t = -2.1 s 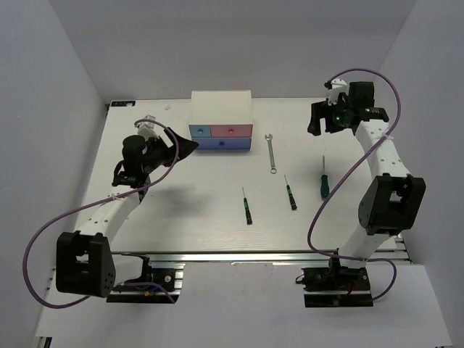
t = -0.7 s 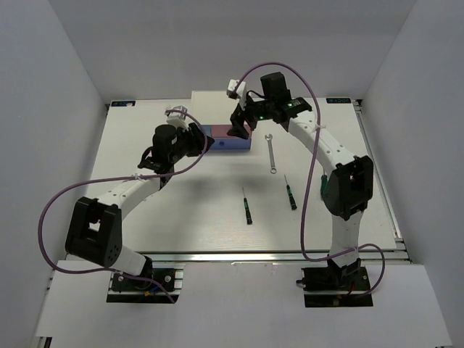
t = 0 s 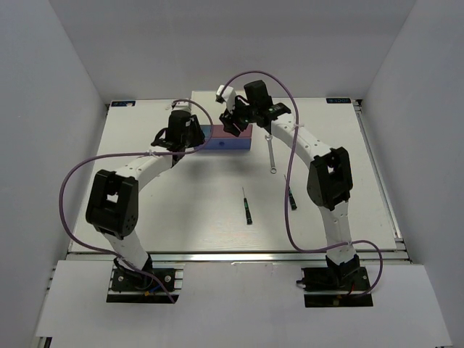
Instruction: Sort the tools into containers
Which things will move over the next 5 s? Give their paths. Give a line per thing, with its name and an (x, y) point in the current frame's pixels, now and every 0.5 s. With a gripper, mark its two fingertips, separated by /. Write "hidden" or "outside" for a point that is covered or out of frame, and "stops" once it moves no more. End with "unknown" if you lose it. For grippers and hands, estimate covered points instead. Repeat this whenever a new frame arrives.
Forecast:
small light blue drawer: (200, 131) (200, 131) (200, 130) (198, 134) (196, 142) (195, 147) stops
robot's left gripper: (196, 136)/(203, 135) (195, 133)/(202, 132) (198, 133)/(202, 132) (196, 137)/(200, 137) (193, 155)/(197, 155) (192, 159)/(204, 158) (187, 141)/(191, 140) (187, 147)/(202, 143) (191, 164)/(203, 161) (187, 170)/(197, 166) (180, 183)/(190, 180)
robot's right gripper: (224, 130)/(230, 118) (225, 127)/(229, 119) (225, 125)/(228, 121) (226, 124)/(228, 121) (226, 124)/(227, 122) (223, 128)/(229, 118) (225, 128)/(232, 116) (248, 134)/(248, 132) (260, 202)/(263, 197) (249, 213)/(258, 209) (246, 211)/(256, 208)

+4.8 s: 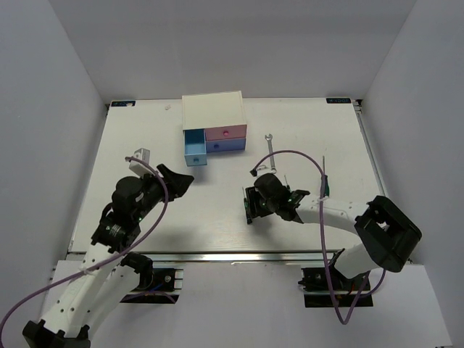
small black and green screwdriver: (247, 207) (247, 207) (244, 207) (234, 197) (213, 159) (211, 151) (208, 150) (205, 149) (201, 147) (195, 141) (193, 145)
robot's left gripper: (182, 179)/(192, 176) (176, 187)/(186, 183) (171, 190)/(182, 186) (168, 192)/(179, 188) (169, 185)/(180, 181) (166, 182)/(178, 178) (164, 181)/(175, 177) (166, 179)/(176, 174) (168, 179)/(179, 175) stops
robot's right gripper: (248, 210)/(258, 207) (244, 215)/(253, 212) (245, 214)/(250, 213) (243, 209)/(245, 208) (222, 166)/(224, 164) (219, 157)/(221, 156) (212, 158)/(214, 158) (207, 155)/(210, 155) (203, 151)/(205, 151) (197, 143)/(199, 143) (195, 141)/(199, 142)

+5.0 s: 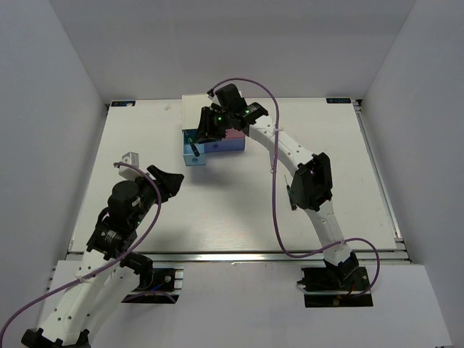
small black and green screwdriver: (193, 145) (180, 155) (175, 177) (175, 178) (175, 178) (175, 177) (174, 176) (168, 174) (165, 139) (189, 144) (192, 144)
robot's left gripper: (171, 179)/(182, 175) (171, 179)/(182, 175) (161, 174)/(168, 171) (146, 180)/(162, 174) (163, 174)/(174, 173) (163, 179)/(175, 180) (164, 180)/(174, 181) (164, 183)/(167, 183) (168, 154)/(171, 153) (188, 154)/(190, 151) (191, 154)/(193, 150)
robot's right gripper: (194, 141)/(199, 142) (195, 144)/(198, 144) (193, 146)/(197, 145) (226, 152)/(229, 141) (250, 155)/(254, 146) (256, 156)/(260, 148) (256, 156)/(260, 148) (258, 154)/(262, 146) (258, 157)/(261, 150) (259, 161)/(263, 155) (262, 161)/(266, 155)

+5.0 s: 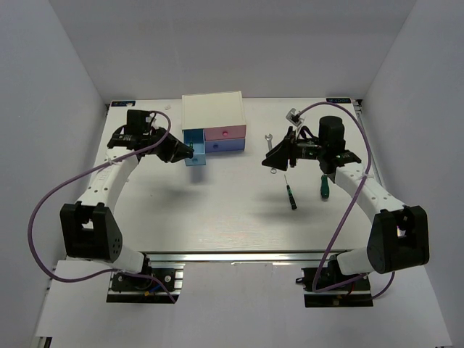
small black and green screwdriver: (191, 144) (195, 144) (199, 144) (202, 144) (202, 144) (202, 144) (202, 144) (202, 144) hidden hidden (202, 144)
small black and green screwdriver: (291, 194) (291, 194) (291, 194) (291, 194) (291, 194) (290, 194) (256, 173) (215, 145) (206, 144) (197, 143) (197, 146)
robot's left gripper: (191, 154)/(193, 151) (194, 147)/(196, 143) (194, 138)/(198, 129) (170, 141)/(175, 136) (169, 155)/(175, 149) (166, 158)/(173, 152) (164, 161)/(171, 156) (158, 158)/(166, 152) (149, 162)/(157, 156) stops
robot's right gripper: (262, 161)/(266, 154) (262, 163)/(266, 157) (266, 165)/(271, 159) (289, 185)/(301, 182) (293, 206)/(304, 202) (290, 204)/(295, 202) (279, 192)/(281, 190) (220, 159)/(222, 157) (189, 139)/(190, 141) (191, 145)/(192, 148) (197, 154)/(199, 157)

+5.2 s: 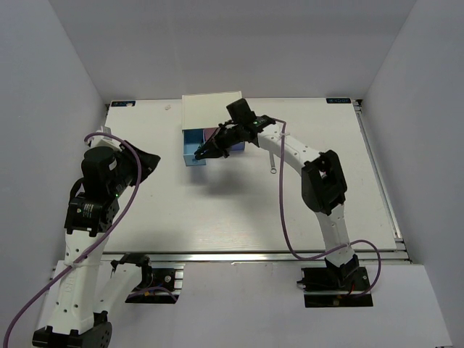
small light blue drawer: (194, 147) (196, 146) (196, 146) (196, 146) (196, 146) (196, 146) (196, 146) (196, 142) (195, 136) stops
small black and green screwdriver: (198, 149) (195, 141) (194, 140) (195, 141) (195, 141) (195, 141) (195, 141) (195, 136) hidden hidden hidden
robot's left gripper: (150, 163)/(158, 156) (150, 163)/(158, 156) (150, 163)/(158, 156) (150, 163)/(158, 156) (156, 161)/(159, 158) (180, 163)/(180, 163) (202, 172)/(204, 169) (198, 160)/(202, 153) (194, 143)/(200, 133) (191, 136)/(194, 132) (203, 143)/(210, 135)
robot's right gripper: (196, 155)/(198, 157) (189, 140)/(190, 143) (189, 137)/(190, 140) (192, 144)/(195, 150) (192, 143)/(192, 144) (233, 137)/(233, 137) (250, 148)/(253, 142) (252, 146)/(255, 140) (256, 150)/(259, 144) (261, 152)/(264, 146) (261, 155)/(265, 149)

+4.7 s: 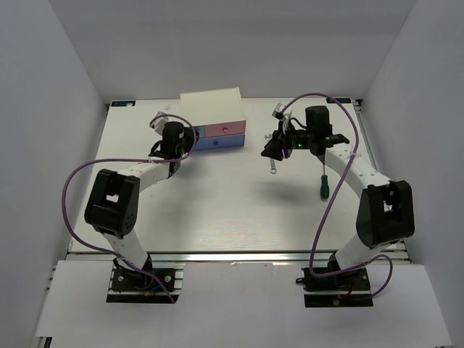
pink drawer: (225, 129) (225, 129) (225, 129) (225, 129) (225, 129) (223, 136) (222, 142) stops
robot's left gripper: (194, 137)/(197, 133) (212, 140)/(217, 134) (230, 140)/(235, 136) (225, 138)/(232, 132) (225, 131)/(228, 129) (222, 141)/(225, 139) (224, 160)/(227, 158) (223, 168)/(234, 162) (196, 164)/(215, 161) (163, 185)/(182, 176) (164, 187)/(184, 178)
robot's right gripper: (261, 153)/(265, 147) (261, 155)/(265, 149) (267, 155)/(271, 149) (270, 155)/(274, 150) (270, 157)/(274, 152) (270, 158)/(274, 153) (270, 159)/(273, 154) (275, 155)/(285, 150) (263, 153)/(275, 149) (271, 153)/(277, 152) (277, 152)/(277, 152)

